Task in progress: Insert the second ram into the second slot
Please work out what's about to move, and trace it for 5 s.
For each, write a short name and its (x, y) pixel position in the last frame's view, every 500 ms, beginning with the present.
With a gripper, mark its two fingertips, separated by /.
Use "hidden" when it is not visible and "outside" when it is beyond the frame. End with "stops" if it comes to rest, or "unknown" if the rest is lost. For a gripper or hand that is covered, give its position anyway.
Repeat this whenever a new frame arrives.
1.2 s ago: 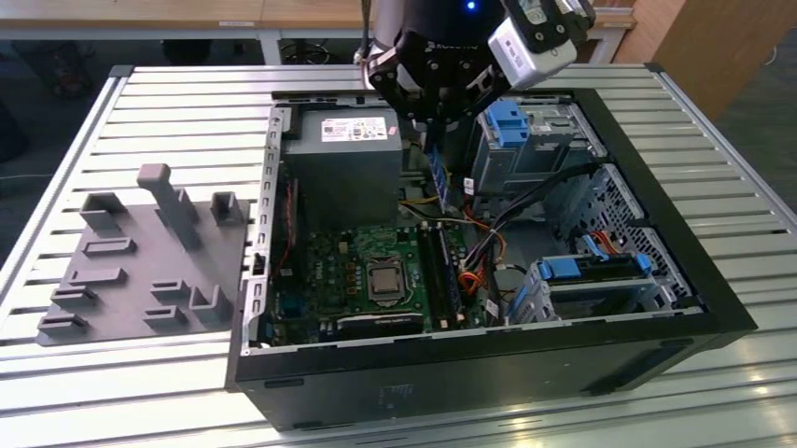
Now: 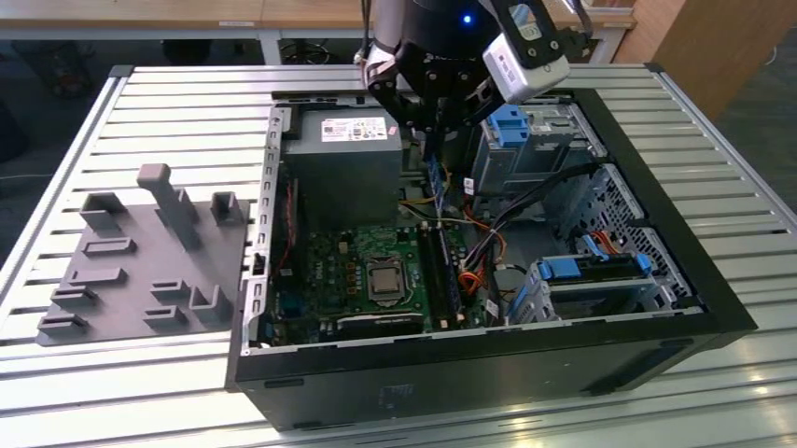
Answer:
blue RAM stick: (433, 167) (433, 175) (433, 182) (433, 188) (433, 190) (432, 192) (432, 193) stops
gripper: (435, 157)/(431, 157) (434, 162)/(431, 162) (434, 167)/(430, 167) (434, 170)/(430, 170) (434, 172)/(430, 172) (433, 173)/(430, 173) (433, 174)/(430, 174) (433, 175)/(429, 175) stops

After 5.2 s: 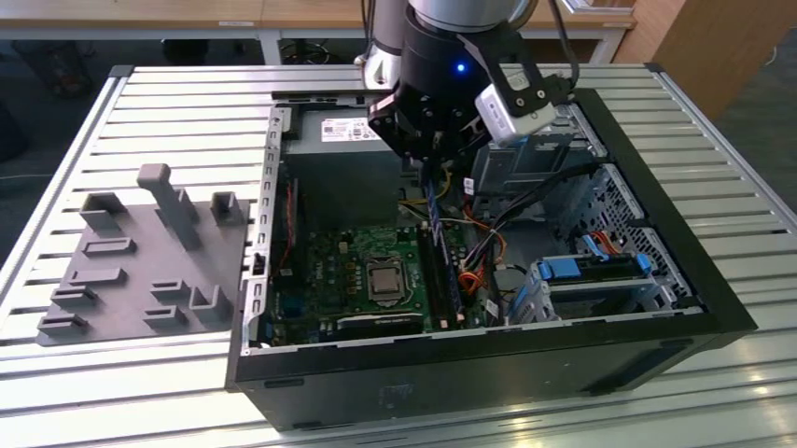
blue RAM stick: (431, 200) (431, 202) (431, 204) (431, 206) (431, 209) (431, 213) (431, 218) (432, 224) (433, 230) (433, 236) (434, 240)
gripper: (432, 181)/(428, 181) (432, 182)/(428, 182) (431, 184)/(428, 184) (431, 186)/(428, 186) (430, 189)/(427, 189) (430, 193)/(427, 193) (430, 197)/(427, 197) (431, 199)/(428, 199) (431, 207)/(427, 207) (431, 218)/(428, 218) (430, 223)/(427, 223)

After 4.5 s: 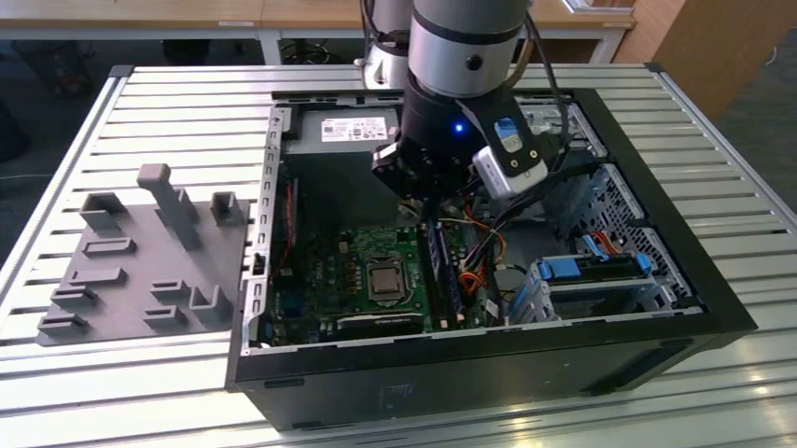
blue RAM stick: (433, 236) (434, 240) (435, 244) (436, 248) (435, 251) (435, 253) (436, 254) (435, 257) (434, 259) stops
gripper: (431, 218)/(428, 218) (430, 223)/(427, 223) (430, 226)/(427, 226) (432, 229)/(429, 229) (432, 233)/(429, 233) (431, 235)/(428, 236) (432, 237)/(429, 237) (432, 240)/(429, 240) (431, 243)/(428, 243) stops

